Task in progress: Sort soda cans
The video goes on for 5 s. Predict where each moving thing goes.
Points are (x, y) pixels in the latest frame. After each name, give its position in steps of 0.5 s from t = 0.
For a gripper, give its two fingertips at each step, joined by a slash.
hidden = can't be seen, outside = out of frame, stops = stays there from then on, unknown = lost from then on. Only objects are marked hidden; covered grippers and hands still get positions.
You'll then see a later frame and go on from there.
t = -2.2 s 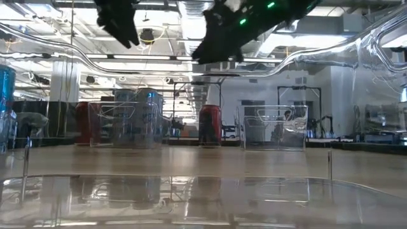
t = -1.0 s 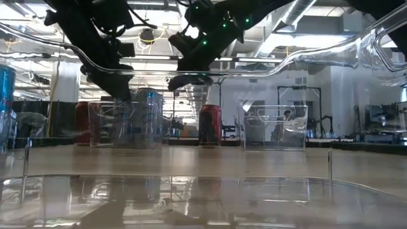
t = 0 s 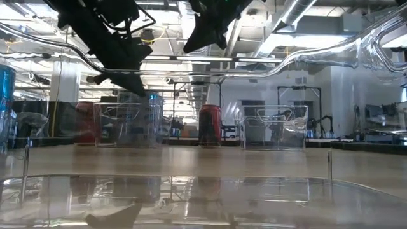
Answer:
robot's left gripper: (143, 95)/(144, 95) (145, 115)/(145, 115) (143, 122)/(143, 122) (144, 119)/(145, 119) (144, 119)/(144, 119) (141, 119)/(141, 119) (141, 113)/(141, 113) (125, 95)/(125, 95) (138, 48)/(138, 48) (131, 62)/(131, 61) (138, 53)/(138, 52)
robot's right gripper: (187, 51)/(187, 51) (190, 55)/(190, 55) (191, 56)/(192, 56) (191, 56)/(192, 56) (191, 56)/(192, 56) (191, 56)/(192, 56) (191, 56)/(191, 57) (191, 57)/(191, 57) (216, 69)/(216, 69) (257, 85)/(258, 85) (315, 45)/(316, 46)

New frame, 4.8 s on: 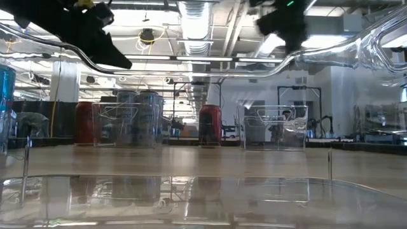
robot's left gripper: (130, 66)/(131, 64) (145, 22)/(144, 19) (146, 12)/(146, 9) (144, 28)/(143, 25) (142, 34)/(141, 31) (142, 34)/(141, 31) (143, 36)/(141, 33) (141, 39)/(139, 33) stops
robot's right gripper: (294, 66)/(295, 66) (322, 35)/(325, 36) (366, 63)/(377, 65) (372, 56)/(394, 61) outside outside outside outside outside outside outside

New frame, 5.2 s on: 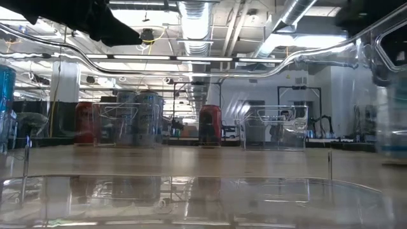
slim teal and silver can: (393, 108) (309, 83) (260, 61) (256, 96) (250, 117) (249, 124) stops
robot's left gripper: (141, 42)/(138, 36) (141, 42)/(139, 37) (141, 42)/(139, 38) (141, 43)/(139, 39) (139, 48)/(138, 45) (138, 49)/(137, 47) (129, 60)/(133, 60) (126, 68)/(129, 64) (123, 73)/(126, 69) (126, 68)/(129, 65) (133, 49)/(135, 47)
robot's right gripper: (376, 82)/(405, 86) (291, 55)/(307, 62) (252, 40)/(265, 45) (249, 82)/(261, 82) (240, 110)/(250, 110) (235, 110)/(250, 110) (237, 87)/(253, 89) (232, 57)/(249, 60) (236, 57)/(251, 59) (264, 43)/(280, 46) (297, 24)/(316, 36)

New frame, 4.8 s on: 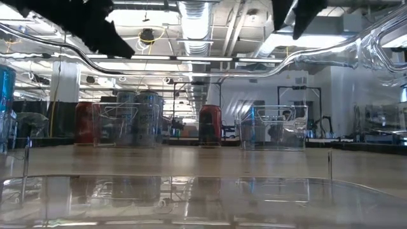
robot's left gripper: (131, 56)/(134, 52) (137, 41)/(139, 39) (139, 33)/(142, 31) (139, 35)/(141, 33) (137, 39)/(139, 38) stops
robot's right gripper: (279, 32)/(297, 40) (332, 15)/(350, 31) (355, 6)/(359, 36) (368, 40)/(367, 50) outside/(402, 49) (349, 19)/(359, 33) (386, 49)/(403, 60) outside outside outside (355, 67)/(369, 75)

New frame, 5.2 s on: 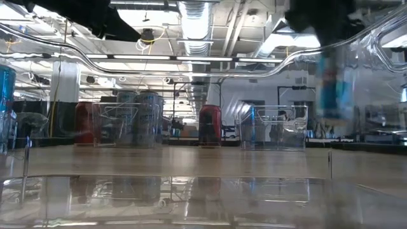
slim teal and silver can: (334, 83) (287, 69) (272, 87) (269, 106) (266, 120) (266, 120) (266, 123) (266, 127) stops
robot's left gripper: (137, 40)/(140, 37) (137, 41)/(139, 39) (137, 42)/(139, 40) (135, 44)/(137, 43) (132, 50)/(134, 49) (130, 54)/(132, 53) (130, 54)/(132, 53) (130, 53)/(132, 52) (130, 53)/(132, 52) (130, 53)/(132, 52) (128, 58)/(129, 57)
robot's right gripper: (323, 57)/(334, 65) (271, 45)/(281, 51) (264, 73)/(274, 75) (260, 103)/(269, 103) (260, 105)/(269, 105) (259, 105)/(268, 106) (261, 113)/(270, 114) (260, 113)/(267, 113) (262, 114)/(271, 114) (260, 108)/(272, 110) (250, 67)/(265, 73)

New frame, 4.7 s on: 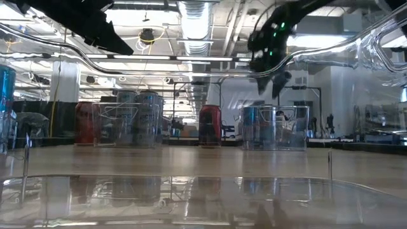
robot's left gripper: (130, 53)/(132, 52) (124, 54)/(126, 52) (108, 58)/(109, 51) (46, 58)/(45, 40) (2, 70)/outside (1, 73)/outside (14, 65)/(9, 49) (15, 54)/(9, 35) (12, 53)/outside (3, 66)/outside (3, 68)/outside
robot's right gripper: (258, 94)/(271, 97) (240, 57)/(254, 65) (204, 23)/(213, 41) (205, 4)/(212, 24) outside/(213, 18) outside/(214, 19) outside/(214, 20) (208, 6)/(215, 26) (208, 7)/(215, 27) stops

